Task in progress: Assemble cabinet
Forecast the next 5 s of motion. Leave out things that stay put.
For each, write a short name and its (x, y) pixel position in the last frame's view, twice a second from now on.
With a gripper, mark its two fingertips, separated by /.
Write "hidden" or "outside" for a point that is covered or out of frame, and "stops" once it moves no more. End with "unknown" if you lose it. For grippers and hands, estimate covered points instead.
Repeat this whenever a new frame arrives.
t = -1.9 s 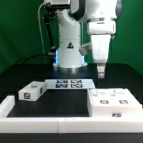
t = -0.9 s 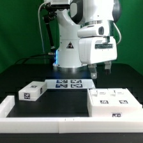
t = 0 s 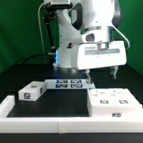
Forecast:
white cabinet body with doors: (113, 105) (113, 105) (113, 105) (113, 105) (113, 105) (111, 104) (109, 103) (108, 100) (108, 102) (108, 104) (108, 104)
gripper: (92, 83)/(111, 80) (90, 85)/(112, 82) (89, 91)/(114, 88) (92, 97)/(116, 93) (92, 103)/(116, 100) (95, 103)/(111, 101) (102, 102)/(104, 101) (100, 92)/(100, 92) (99, 72)/(99, 72) (99, 73)/(103, 73) (93, 83)/(112, 81)

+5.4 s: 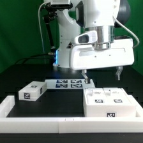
white cabinet body with doors: (108, 104) (108, 104) (108, 104) (108, 104) (108, 103) (108, 99) (107, 103) stops
gripper: (90, 83)/(115, 81) (85, 95)/(110, 93) (90, 101)/(114, 99) (90, 104)/(114, 101) (100, 102)/(103, 102) (101, 91)/(101, 91) (102, 71)/(102, 71) (103, 74)/(103, 74) (93, 83)/(107, 81) (87, 97)/(111, 94) (87, 100)/(111, 97)

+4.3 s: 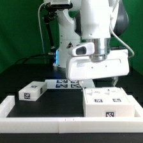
white cabinet body with doors: (107, 103) (107, 103) (107, 103) (107, 103) (107, 103) (108, 103) (108, 103) (108, 98) (108, 95) (108, 93) (110, 95)
gripper: (87, 91)/(110, 89) (87, 100)/(111, 97) (88, 100)/(112, 97) (86, 101)/(110, 99) (87, 102)/(110, 99) (92, 101)/(103, 100) (94, 101)/(100, 100) (94, 87)/(100, 86) (94, 76)/(100, 76) (95, 72)/(102, 71) (99, 66)/(105, 65)

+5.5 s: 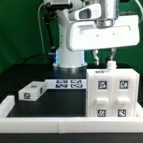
gripper: (101, 65)/(106, 64) (93, 67)/(111, 65) (58, 74)/(83, 72) (21, 75)/(46, 73) (22, 75)/(47, 73) (17, 78)/(41, 77) (17, 78)/(40, 77) (16, 81)/(37, 83) (21, 84)/(42, 86) (22, 88)/(43, 91) (26, 90)/(41, 91)

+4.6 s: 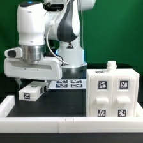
white rectangular cabinet top: (33, 91) (34, 91) (38, 81) (61, 57) (71, 57) (82, 54) (99, 54) (99, 56) (110, 57) (112, 61) (112, 62)
gripper: (22, 89)/(43, 91) (26, 90)/(41, 91) (32, 78)/(48, 78) (53, 57)/(70, 57) (63, 55)/(82, 56) (67, 54)/(87, 55) (89, 53)/(112, 53) (89, 55)/(112, 55) (100, 56)/(123, 56) (101, 61)/(125, 61) (101, 61)/(125, 61)

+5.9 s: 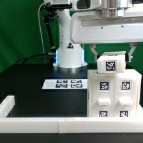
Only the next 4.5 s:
white rectangular cabinet top: (112, 62) (114, 62) (115, 62) (117, 62) stops
gripper: (102, 61)/(125, 61) (106, 61)/(127, 62) (108, 61)/(126, 62) (112, 60)/(125, 62) (113, 60)/(124, 63) (113, 50)/(130, 49) (111, 48)/(135, 46) (109, 50)/(142, 46) (106, 50)/(142, 47) (106, 50)/(138, 47)

